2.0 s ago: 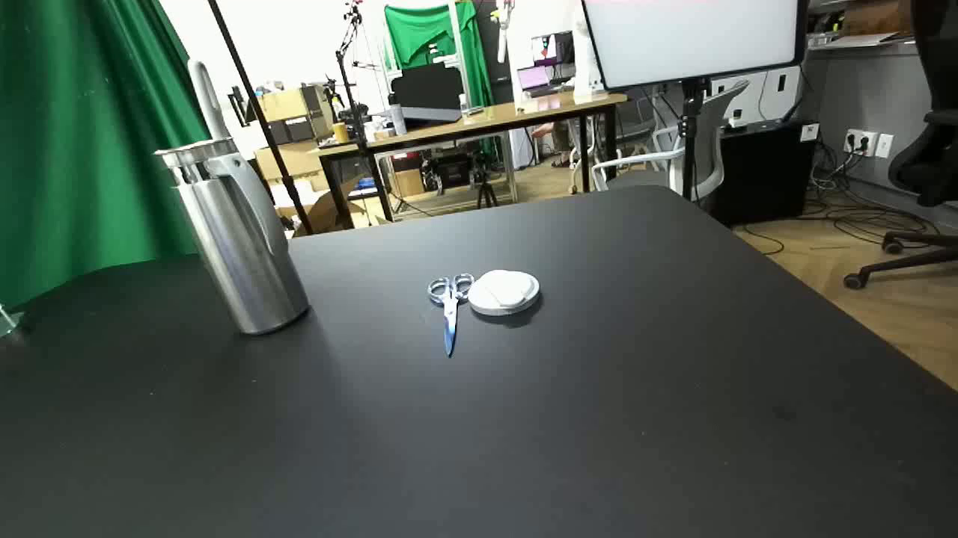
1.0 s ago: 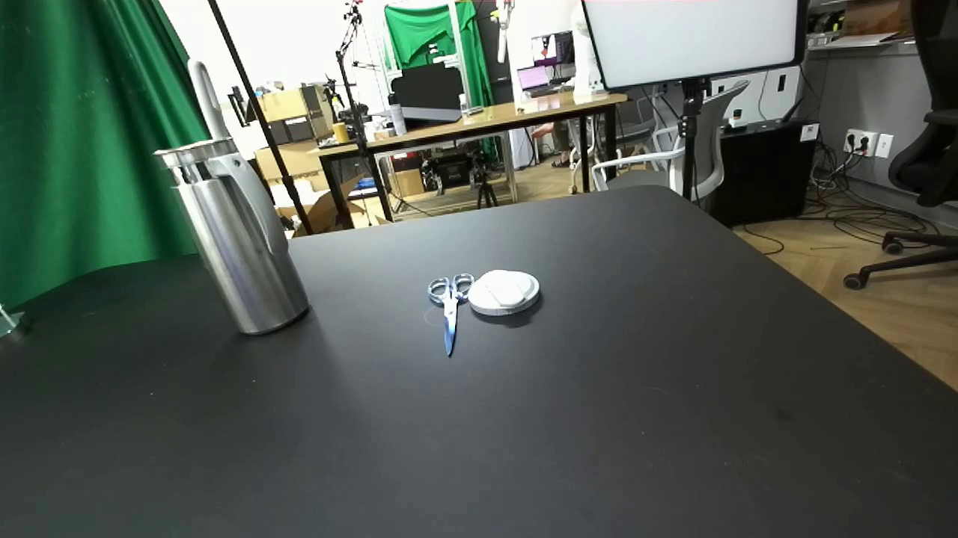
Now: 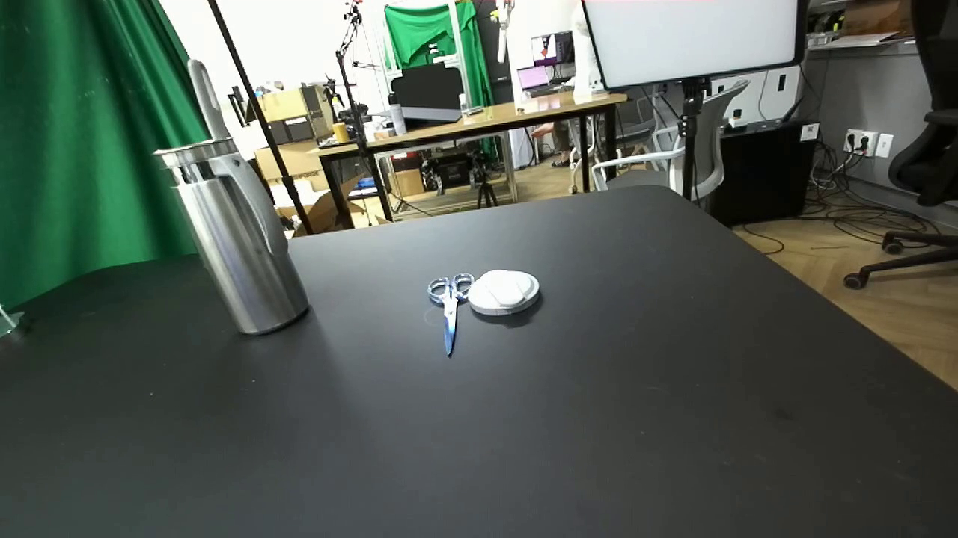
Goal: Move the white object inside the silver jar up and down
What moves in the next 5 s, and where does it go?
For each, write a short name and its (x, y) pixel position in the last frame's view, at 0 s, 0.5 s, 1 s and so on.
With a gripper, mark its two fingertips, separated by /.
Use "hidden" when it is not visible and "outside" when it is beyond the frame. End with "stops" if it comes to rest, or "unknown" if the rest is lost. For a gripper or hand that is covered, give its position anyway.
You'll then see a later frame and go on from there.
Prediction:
white bottle brush: (235, 187) (235, 187) (235, 187) (235, 187) (235, 187) (235, 187) (235, 187) (234, 187) (231, 183) (213, 151) (195, 121)
black robot gripper: outside (127, 12)/(229, 0) (138, 39)/(237, 25) (148, 59)/(242, 44) (153, 65)/(245, 50) (158, 71)/(247, 56) (175, 93)/(247, 82) (194, 120)/(227, 116) (195, 123)/(216, 120) (174, 78)/(193, 75) (155, 29)/(173, 26)

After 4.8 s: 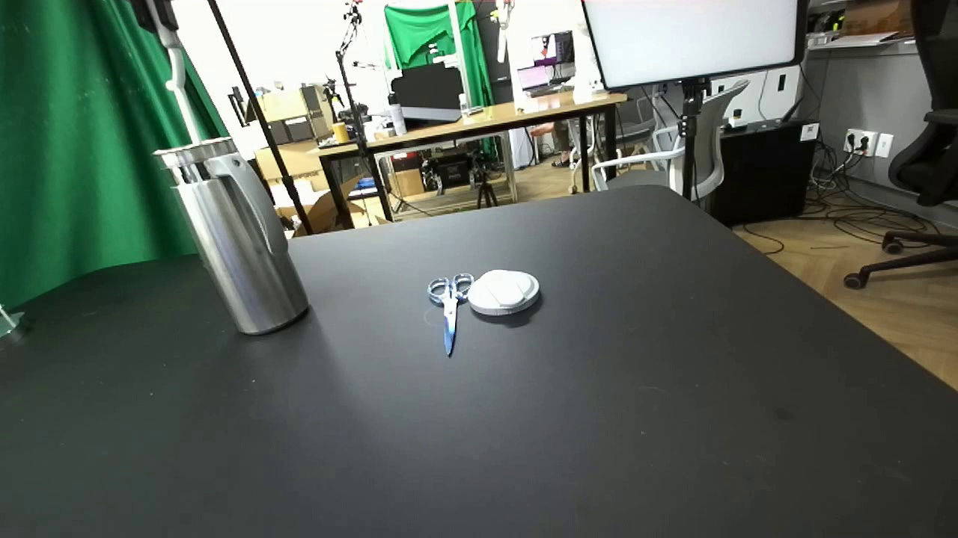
white bottle brush: (196, 124) (193, 117) (221, 165) (220, 164) (178, 91) (218, 165) (211, 146) (174, 76) (182, 99) (203, 146) (167, 71)
black robot gripper: (154, 33)/(172, 30) (156, 23)/(175, 20) (188, 96)/(208, 93) (185, 88)/(204, 85) (139, 0)/(159, 0) (183, 98)/(201, 96) (174, 63)/(190, 60) (134, 10)/(149, 10) (144, 29)/(159, 28) (166, 66)/(182, 63) (125, 13)/(139, 13)

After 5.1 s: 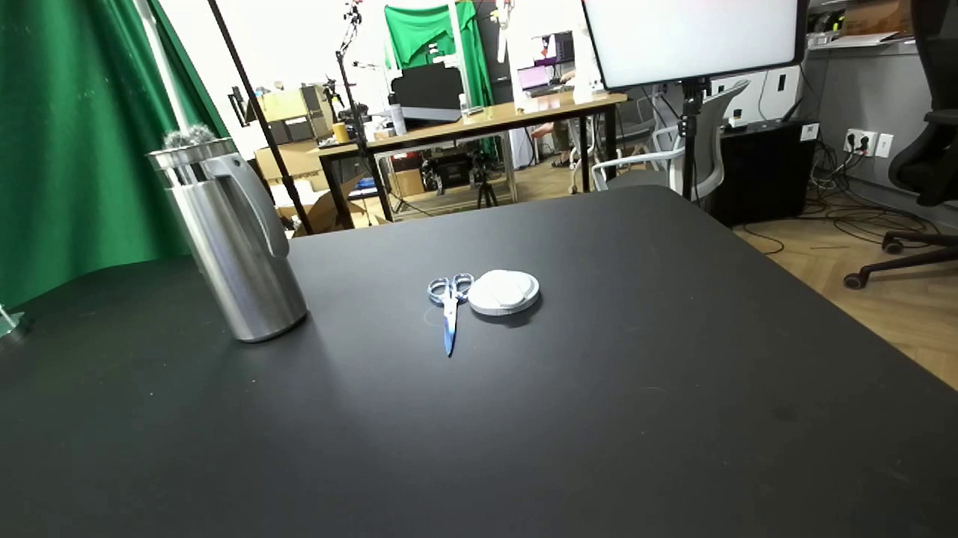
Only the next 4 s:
white bottle brush: (159, 52) (179, 109) (211, 190) (207, 184) (204, 179) (201, 174) (207, 187) (212, 195) (214, 196)
silver jar with handle: (237, 239) (233, 239) (225, 245) stops
black robot gripper: (115, 0)/(129, 0) (130, 8)/(142, 8) (175, 118)/(189, 118) (167, 106)/(182, 106) (160, 95)/(175, 95) (152, 85)/(170, 84) (141, 98)/(188, 96) (116, 74)/(205, 76) (93, 34)/(216, 43)

